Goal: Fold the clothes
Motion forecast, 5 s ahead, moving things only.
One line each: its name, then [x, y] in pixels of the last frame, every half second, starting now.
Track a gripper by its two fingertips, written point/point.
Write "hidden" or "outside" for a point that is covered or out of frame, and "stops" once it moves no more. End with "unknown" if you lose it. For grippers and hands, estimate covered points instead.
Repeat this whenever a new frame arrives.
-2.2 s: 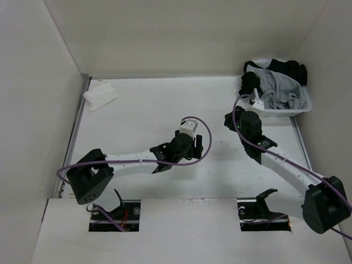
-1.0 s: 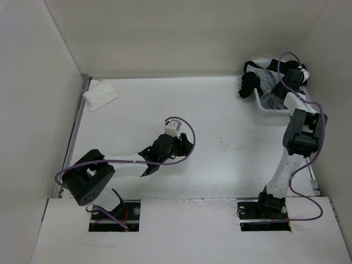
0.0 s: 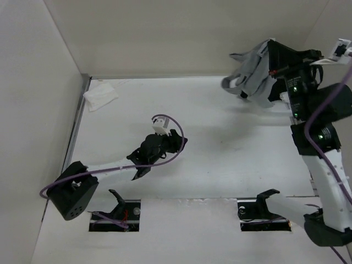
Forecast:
grey tank top: [254, 73] [236, 100] [219, 127] [213, 135] [211, 134] [205, 129] [202, 127] [200, 125] stops
robot's left gripper: [179, 138]/[187, 139] [154, 129]/[162, 127] [149, 139]/[156, 136] [172, 154]/[179, 154] [186, 135]/[193, 134] [186, 118]/[187, 117] [166, 114]/[172, 111] [155, 141]/[161, 138] [149, 145]/[156, 142] stops
robot's right gripper: [271, 39]/[271, 39] [245, 54]/[245, 54] [199, 95]/[199, 95] [206, 118]/[206, 118] [213, 160]/[215, 160] [213, 163]/[216, 163] [197, 151]/[197, 151] [182, 145]/[184, 145] [185, 149]/[187, 148] stops

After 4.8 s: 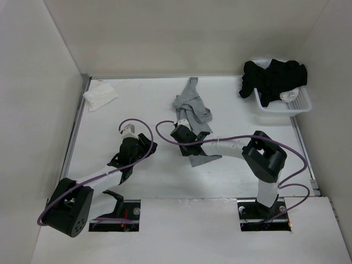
grey tank top: [197, 123] [197, 123] [203, 128] [206, 132] [207, 132] [205, 131] [201, 130] [204, 128] [175, 151] [171, 77] [177, 88]
robot's left gripper: [149, 147]/[156, 144] [153, 148]/[159, 146] [178, 165]/[185, 165] [197, 168]/[205, 168] [205, 176]/[211, 175] [206, 173]/[211, 172] [197, 170]/[199, 170] [128, 108]/[129, 107] [68, 86]/[69, 85] [122, 77]/[124, 76] [93, 17]/[94, 16]
robot's right gripper: [186, 150]/[186, 150] [187, 148]/[187, 148] [212, 128]/[212, 128] [228, 123]/[228, 123] [226, 122]/[226, 122] [226, 122]/[226, 122] [225, 121]/[225, 121] [248, 87]/[248, 87] [304, 70]/[304, 70] [213, 54]/[213, 54] [252, 5]/[252, 5]

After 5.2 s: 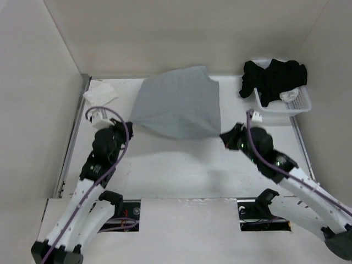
grey tank top: [179, 103] [177, 135] [175, 131] [179, 119] [180, 116] [180, 116] [180, 116] [178, 119] [175, 137] [172, 156] [179, 130]
robot's left gripper: [129, 122]/[130, 121] [126, 153]/[127, 152] [132, 112]/[134, 110] [138, 83]/[144, 78] [132, 133]/[139, 126] [135, 131]/[137, 127] [135, 130]/[137, 128] [133, 118]/[134, 117] [104, 107]/[105, 106] [132, 118]/[133, 117] [135, 104]/[136, 103]
robot's right gripper: [220, 133]/[220, 133] [215, 181]/[215, 181] [222, 119]/[222, 119] [222, 84]/[224, 86] [214, 125]/[214, 125] [220, 145]/[224, 148] [216, 143]/[217, 144] [219, 133]/[219, 133] [247, 121]/[247, 121] [222, 115]/[222, 115] [227, 101]/[227, 101]

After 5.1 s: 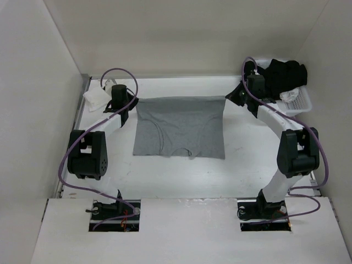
grey tank top: [180, 127] [181, 132] [183, 136] [189, 137] [198, 137] [201, 137] [194, 137] [194, 137] [194, 137] [193, 138] [191, 140]
robot's left gripper: [135, 99]/[136, 98] [133, 123]/[134, 122] [132, 146]/[136, 143] [159, 137]/[163, 135] [164, 135]/[168, 134] [168, 134]/[171, 133] [151, 135]/[154, 133] [168, 141]/[172, 140] [178, 147]/[181, 146] [174, 152]/[178, 150] [156, 140]/[164, 137]
robot's right gripper: [227, 97]/[227, 97] [227, 127]/[227, 127] [229, 148]/[231, 149] [225, 142]/[229, 145] [232, 136]/[232, 136] [223, 116]/[223, 116] [176, 135]/[178, 135] [188, 126]/[188, 126] [178, 128]/[178, 128] [177, 120]/[177, 120] [190, 109]/[193, 110]

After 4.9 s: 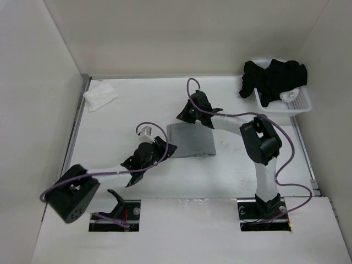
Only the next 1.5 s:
robot's left gripper: [171, 148]/[176, 146] [145, 142]/[154, 138] [136, 147]/[146, 142] unknown
robot's right gripper: [178, 117]/[178, 117] [207, 119]/[212, 120] [234, 125]/[239, 128] unknown

